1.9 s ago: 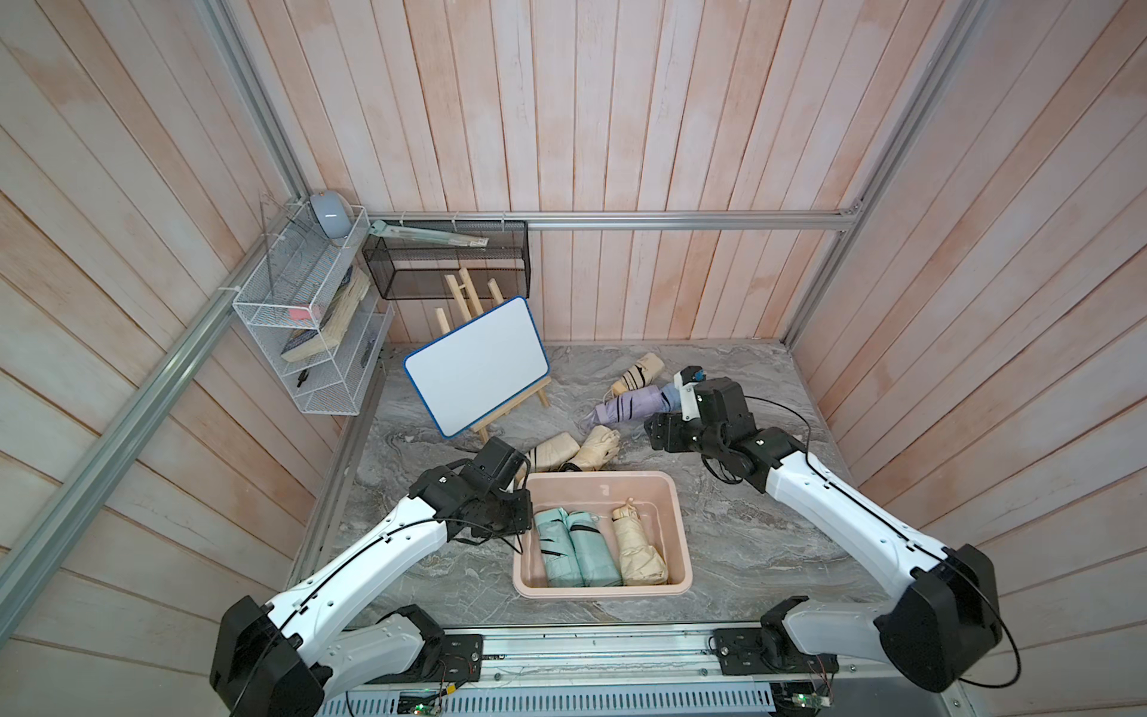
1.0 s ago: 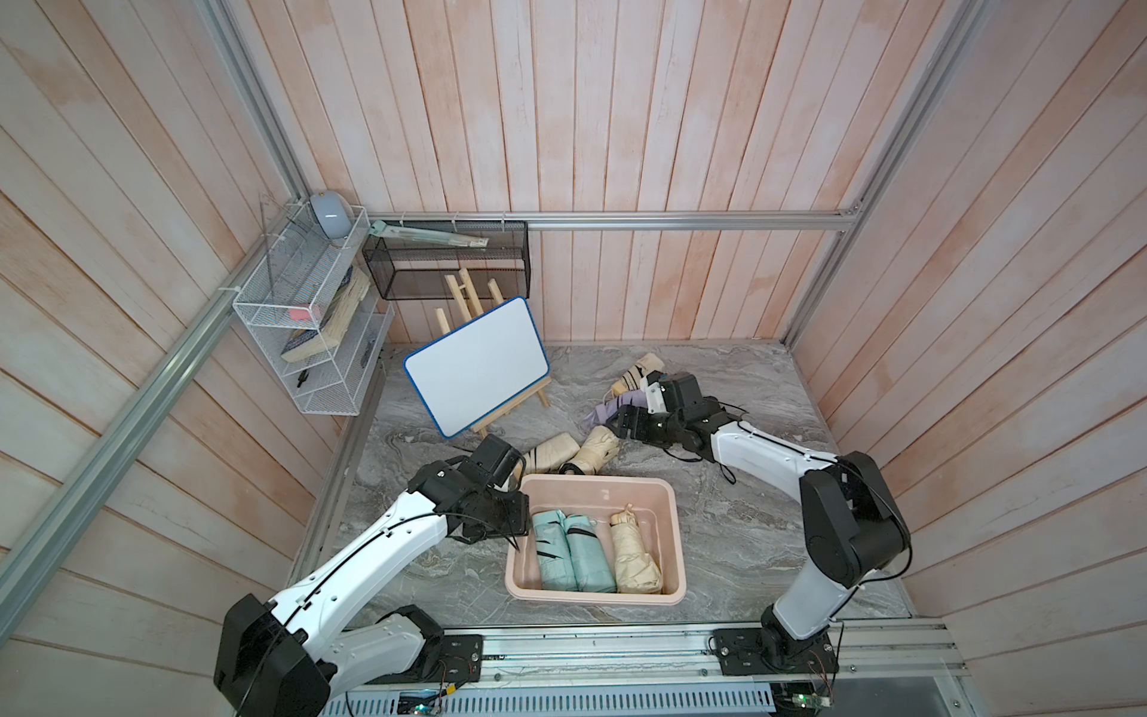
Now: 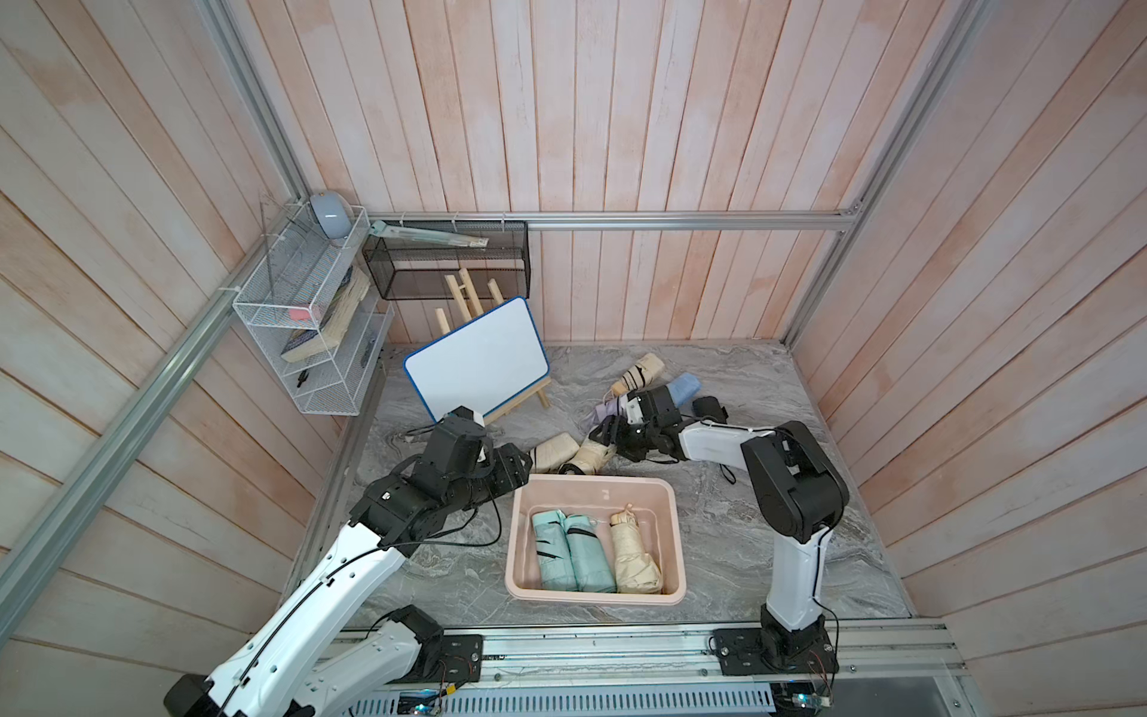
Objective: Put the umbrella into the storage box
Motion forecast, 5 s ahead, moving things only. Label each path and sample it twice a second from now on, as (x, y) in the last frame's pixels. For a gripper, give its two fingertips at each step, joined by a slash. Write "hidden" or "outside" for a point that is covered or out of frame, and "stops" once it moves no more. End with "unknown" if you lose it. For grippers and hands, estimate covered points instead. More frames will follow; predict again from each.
beige umbrella with black strap: (588, 457) (595, 451) (611, 431) (637, 391) (663, 386) (673, 390) (677, 394) (675, 394) (670, 396) (660, 398) (646, 406)
robot's left gripper: (500, 475)/(531, 461) (501, 461)/(528, 443) (507, 447)/(533, 425) (538, 419)/(558, 393) (580, 375)/(618, 391) (627, 378)/(657, 418) (642, 382)/(670, 423) (646, 395)/(666, 424) (646, 392)/(664, 419) (646, 403)/(657, 419) (610, 409)/(621, 418)
robot's right gripper: (589, 437)/(608, 447) (594, 436)/(604, 444) (623, 407)/(632, 416) (659, 372)/(666, 382) (690, 370)/(694, 380) (707, 378)/(709, 388) (703, 379)/(705, 389) (700, 379)/(702, 389) (696, 381)/(698, 391) (695, 368)/(702, 399) (699, 378)/(740, 373)

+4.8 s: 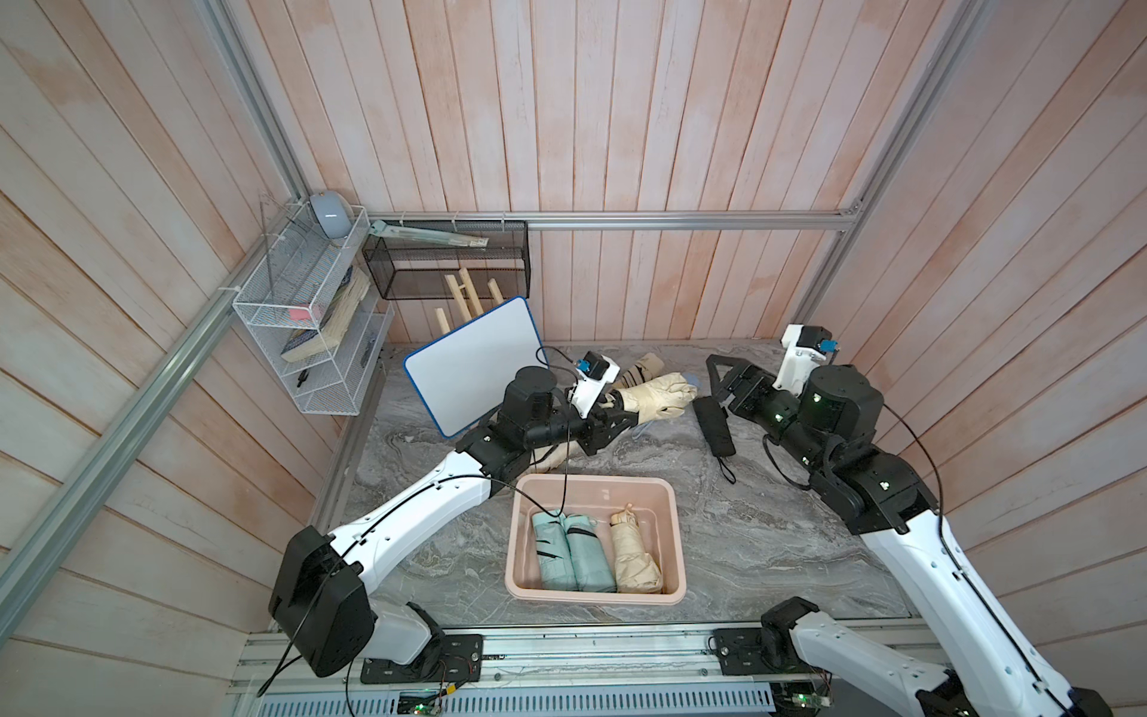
beige umbrella with black strap: (651, 400) (638, 415) (629, 428) (622, 445) (590, 498) (588, 513) (597, 527) (603, 538) (608, 545) stops
robot's left gripper: (627, 405)/(637, 417) (614, 419)/(623, 426) (614, 433)/(623, 439) (607, 438)/(623, 448) (547, 428)/(581, 445) (509, 458)/(546, 451) (496, 478)/(535, 465) (495, 485)/(533, 471) (498, 492)/(536, 477) (501, 495)/(539, 479) (505, 498)/(544, 482)
robot's right gripper: (708, 358)/(739, 374) (653, 427)/(689, 384) (627, 457)/(635, 407) (622, 454)/(625, 427) (610, 514)/(617, 490) (580, 529)/(596, 514) (579, 529)/(598, 525) (590, 534)/(609, 534) (584, 530)/(622, 529) (600, 544)/(614, 543) (604, 547)/(622, 545)

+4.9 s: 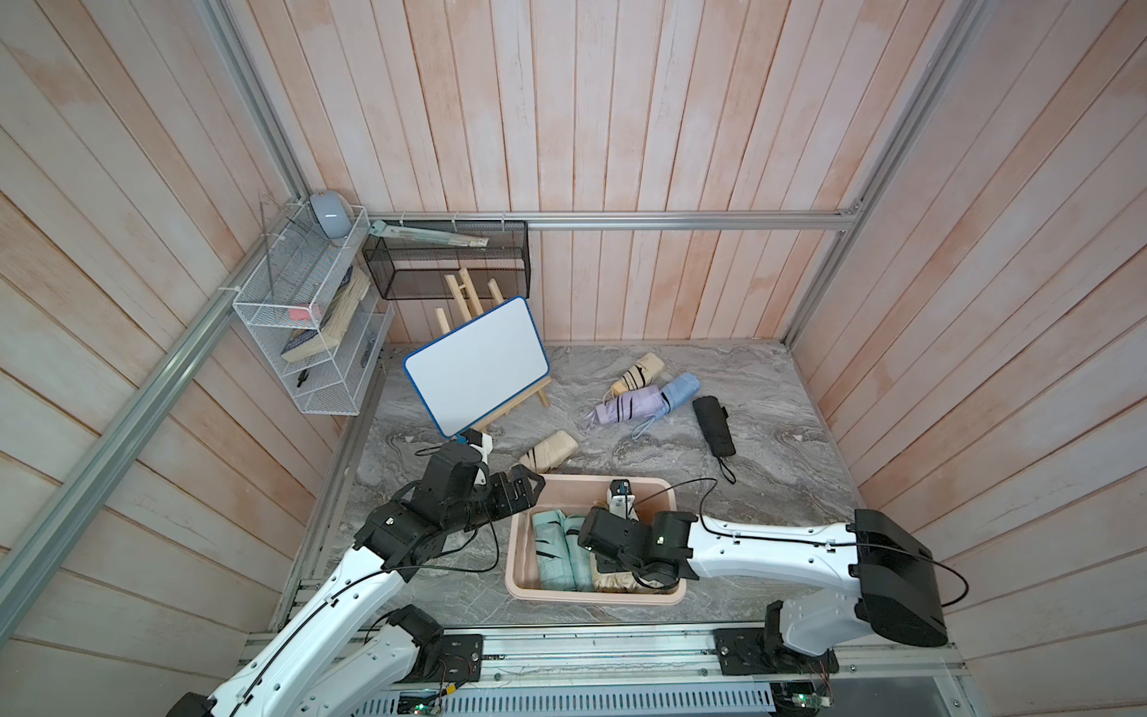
black folded umbrella: (713, 427) (713, 427) (713, 427) (713, 427) (714, 426) (715, 422) (717, 423) (715, 423) (698, 417) (681, 410) (654, 413)
robot's left gripper: (505, 498)/(543, 482) (506, 499)/(545, 486) (496, 478)/(535, 460) (493, 465)/(533, 446) (495, 460)/(535, 441) (495, 459)/(535, 440) (497, 455)/(537, 436) (501, 446)/(541, 428) (513, 422)/(553, 405) (548, 396)/(585, 386) (587, 387)/(621, 383)
robot's right gripper: (605, 547)/(619, 546) (598, 512)/(628, 504) (675, 421)/(709, 425) (710, 434)/(748, 434) (712, 434)/(747, 429) (704, 426)/(735, 421) (705, 427)/(726, 424) (711, 432)/(729, 431) (718, 409)/(737, 410) (691, 400)/(710, 395) (640, 421)/(656, 405)

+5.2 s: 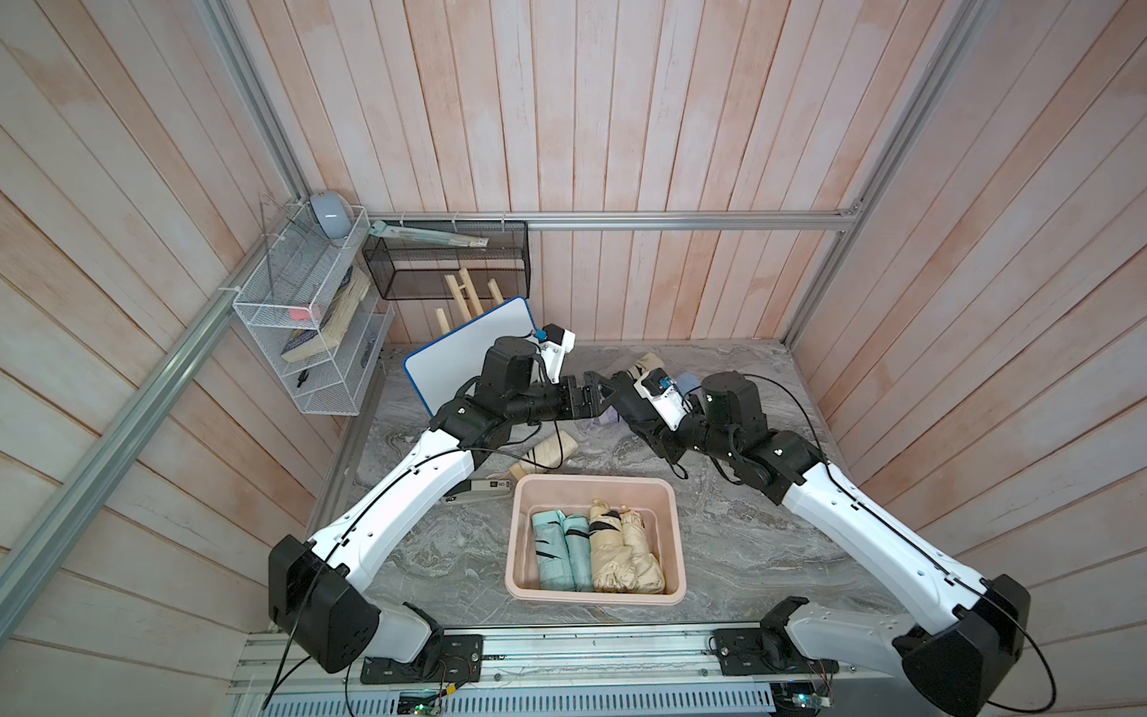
black folded umbrella: (643, 416) (632, 426) (622, 424) (607, 392) (598, 376) (595, 371) (592, 366) (591, 379) (605, 397) (582, 464) (574, 517)
robot's left gripper: (588, 394)/(622, 390) (599, 404)/(619, 401) (601, 405)/(611, 403) (576, 381)/(587, 381) (562, 355)/(572, 360) (568, 359)/(579, 369) (564, 362)/(577, 375) (545, 377)/(584, 423) (495, 426)/(535, 466) (454, 454)/(491, 453) (463, 499)/(500, 482)
robot's right gripper: (631, 425)/(646, 408) (616, 439)/(628, 418) (609, 442)/(631, 411) (625, 380)/(646, 387) (630, 347)/(626, 383) (610, 333)/(601, 370) (599, 342)/(593, 365) (599, 356)/(595, 378) (618, 373)/(616, 394) (586, 436)/(595, 454) (574, 488)/(592, 498)

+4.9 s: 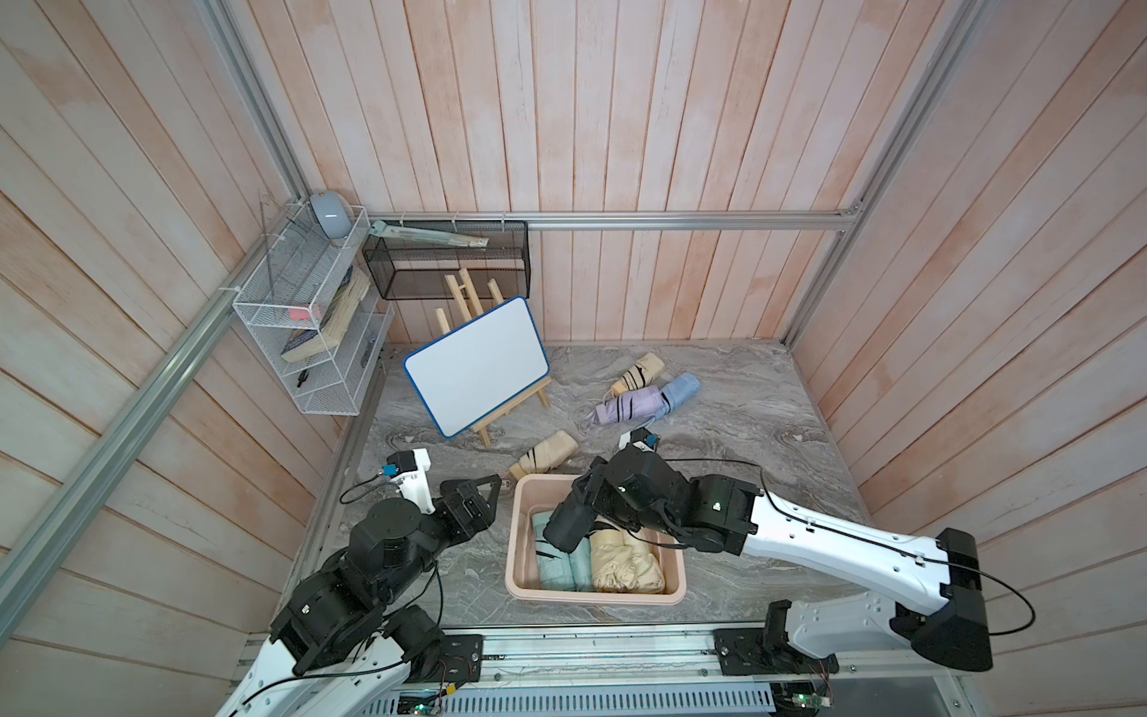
black folded umbrella: (575, 514) (566, 536) (550, 547) stops
robot's left gripper: (462, 494)/(499, 478) (474, 515)/(510, 497) (486, 526)/(521, 507) (487, 528)/(522, 510) (491, 511)/(531, 498) (498, 450)/(541, 448) (503, 421)/(548, 419) (517, 408)/(558, 413) (528, 419)/(561, 437) (530, 437)/(559, 456) (527, 445)/(556, 465)
robot's right gripper: (575, 482)/(593, 494) (560, 513)/(581, 518) (537, 534)/(558, 535) (521, 538)/(560, 538) (555, 466)/(590, 469) (646, 408)/(676, 421) (642, 398)/(668, 410) (633, 390)/(658, 396) (636, 397)/(662, 403) (640, 399)/(667, 406) (643, 401)/(670, 409)

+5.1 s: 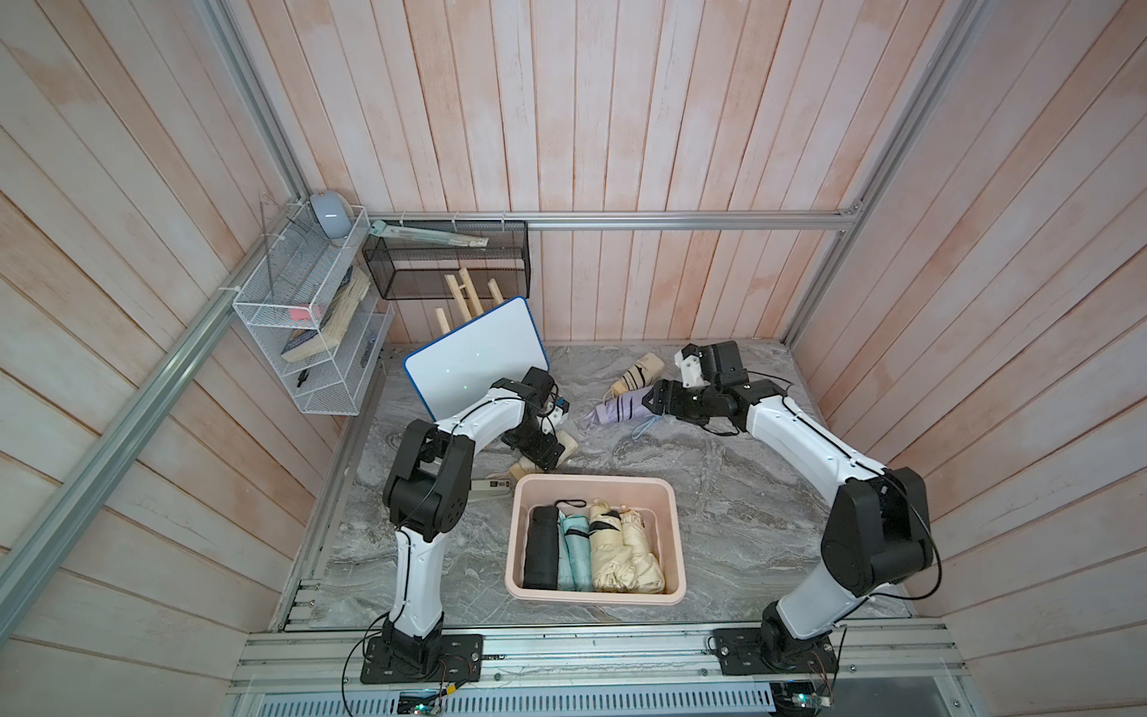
beige umbrella with tan handle: (545, 455) (543, 454) (550, 430) (558, 403) (572, 396) (579, 397) (584, 403) (606, 383) (617, 354) (606, 373) (617, 375)
robot's left gripper: (527, 447)/(554, 467) (532, 452)/(549, 466) (533, 441)/(548, 454) (548, 401)/(564, 413) (567, 397)/(583, 408) (573, 399)/(589, 411) (566, 389)/(598, 410) (544, 353)/(584, 349) (571, 374)/(571, 336) (611, 393)/(592, 344) (612, 396)/(593, 349)
robot's right gripper: (643, 401)/(670, 409) (643, 401)/(670, 409) (644, 393)/(671, 402) (611, 376)/(638, 382) (585, 382)/(610, 386) (582, 378)/(595, 382) (589, 388)/(597, 392) (628, 358)/(636, 365) (636, 335)/(646, 334) (615, 369)/(628, 360) (629, 377)/(642, 366)

